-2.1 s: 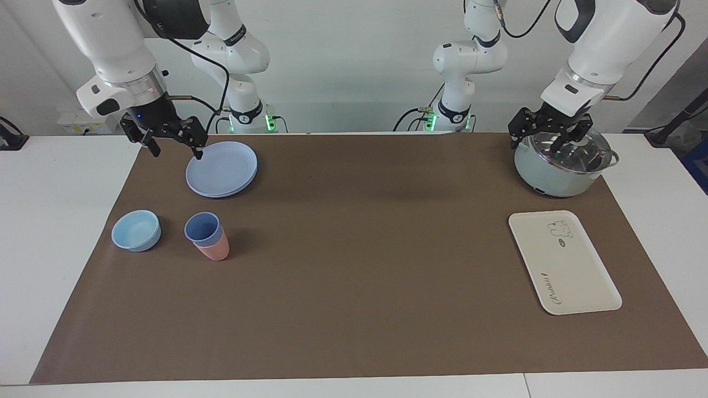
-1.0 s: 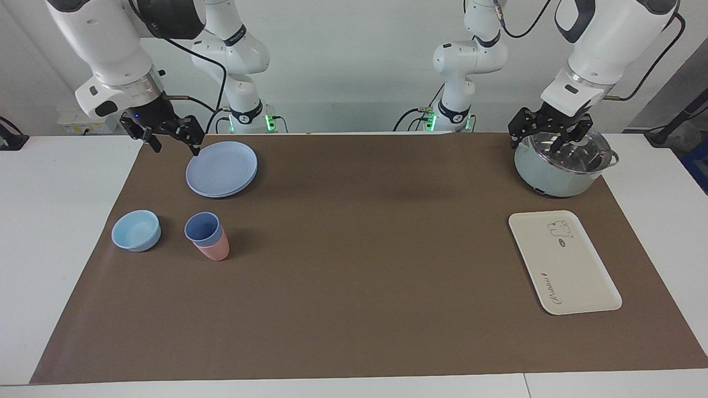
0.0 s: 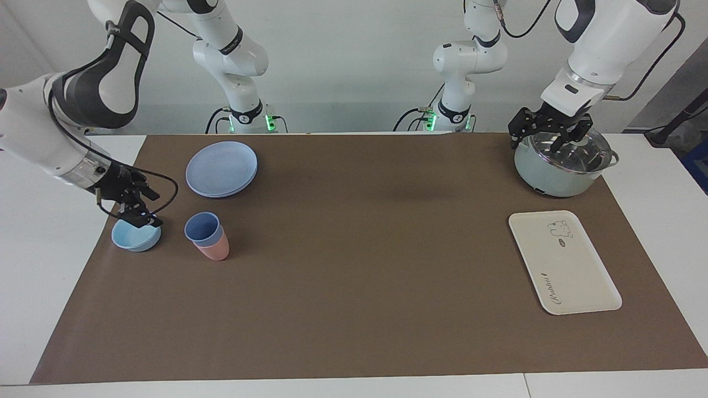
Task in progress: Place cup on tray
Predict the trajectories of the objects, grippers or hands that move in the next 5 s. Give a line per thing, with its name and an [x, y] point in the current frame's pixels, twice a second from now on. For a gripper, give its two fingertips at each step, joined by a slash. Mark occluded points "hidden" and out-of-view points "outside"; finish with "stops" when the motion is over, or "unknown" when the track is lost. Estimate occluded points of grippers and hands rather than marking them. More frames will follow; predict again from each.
blue cup: [206, 233] [206, 233] [206, 233] [206, 233] [221, 229] [283, 202] [334, 199] [365, 193] [371, 191] stops
pink cup: [211, 242] [211, 242] [211, 242] [212, 242] [224, 239] [286, 215] [333, 214] [363, 208] stops
robot's left gripper: [516, 146]/[553, 149] [516, 146]/[553, 149] [516, 146]/[553, 149] [516, 146]/[553, 149] [516, 146]/[553, 149] [516, 146]/[553, 149] [508, 145]/[546, 149] [445, 162]/[479, 161] [395, 171]/[421, 170] [379, 187]/[397, 186] [386, 191]/[388, 190]
robot's right gripper: [161, 209]/[162, 234] [174, 236]/[173, 263] [199, 233]/[199, 260] [206, 232]/[205, 258] [224, 229]/[227, 250] [281, 204]/[294, 221] [331, 201]/[339, 223] [366, 192]/[371, 217] stops

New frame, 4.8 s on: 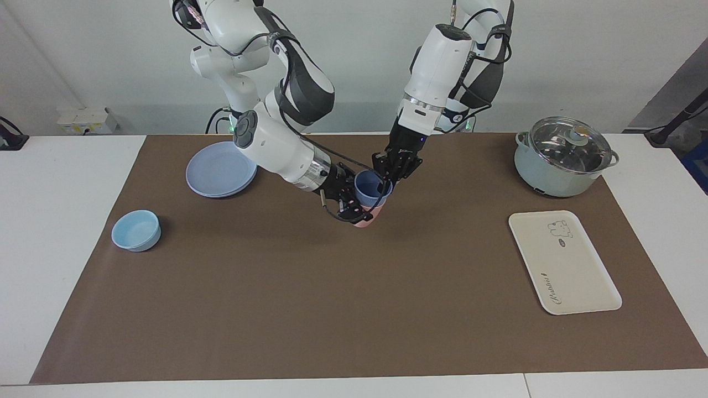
blue cup: [370, 191] [375, 183] [409, 153] [538, 190] [572, 210] [573, 235] stops
pink cup: [366, 207] [364, 209] [354, 213] [263, 244] [228, 247] [216, 249] [217, 247] [212, 251] stops
robot's left gripper: [381, 191]/[389, 191] [392, 175]/[394, 174] [462, 155]/[464, 154] [558, 188]/[560, 188] [594, 220]/[596, 220] [590, 235]/[592, 235] [587, 233]/[606, 236] [587, 208]/[625, 215] [546, 191]/[583, 198] [501, 175]/[537, 179] [507, 152]/[545, 154]
robot's right gripper: [365, 194]/[370, 218] [364, 196]/[369, 220] [338, 212]/[338, 238] [266, 236]/[256, 263] [231, 237]/[217, 263] [228, 239]/[214, 264] [226, 238]/[214, 262] [222, 237]/[205, 264] [209, 232]/[191, 259] [200, 213]/[188, 240] [208, 185]/[226, 202]

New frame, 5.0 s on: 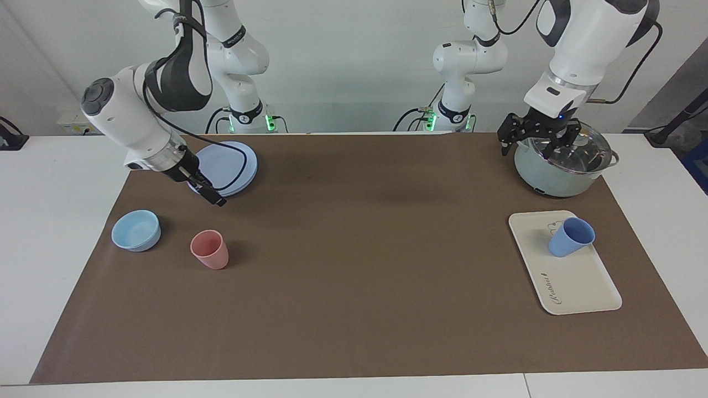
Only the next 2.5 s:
robot's left gripper: [505, 154]/[543, 157] [513, 148]/[552, 150] [521, 148]/[559, 151] [518, 146]/[555, 148] [519, 140]/[556, 142] [519, 140]/[556, 142]
robot's right gripper: [207, 186]/[222, 204] [203, 189]/[233, 196] [194, 167]/[231, 172] [190, 140]/[229, 144] [178, 144]/[217, 147] [178, 145]/[217, 148]

